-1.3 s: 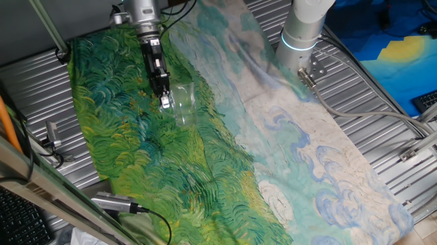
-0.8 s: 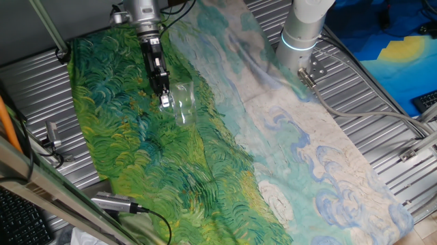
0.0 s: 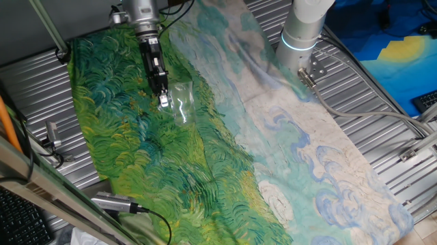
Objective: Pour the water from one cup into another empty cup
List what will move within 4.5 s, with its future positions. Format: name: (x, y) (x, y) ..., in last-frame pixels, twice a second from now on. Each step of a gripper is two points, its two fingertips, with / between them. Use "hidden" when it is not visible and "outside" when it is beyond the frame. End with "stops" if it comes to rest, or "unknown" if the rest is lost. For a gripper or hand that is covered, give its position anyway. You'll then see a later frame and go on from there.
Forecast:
clear cup with handle: (182, 103) (182, 103) (182, 103) (182, 103) (181, 103) (181, 103) (181, 103) (179, 98) (176, 94) (174, 91)
gripper: (165, 105)/(164, 105) (165, 106)/(164, 106) (165, 106)/(164, 106) (165, 106)/(164, 106) (165, 105)/(164, 105) (165, 105)/(164, 105) (165, 105)/(164, 105) (164, 102)/(162, 102) (160, 101)/(158, 100) (158, 100)/(156, 98)

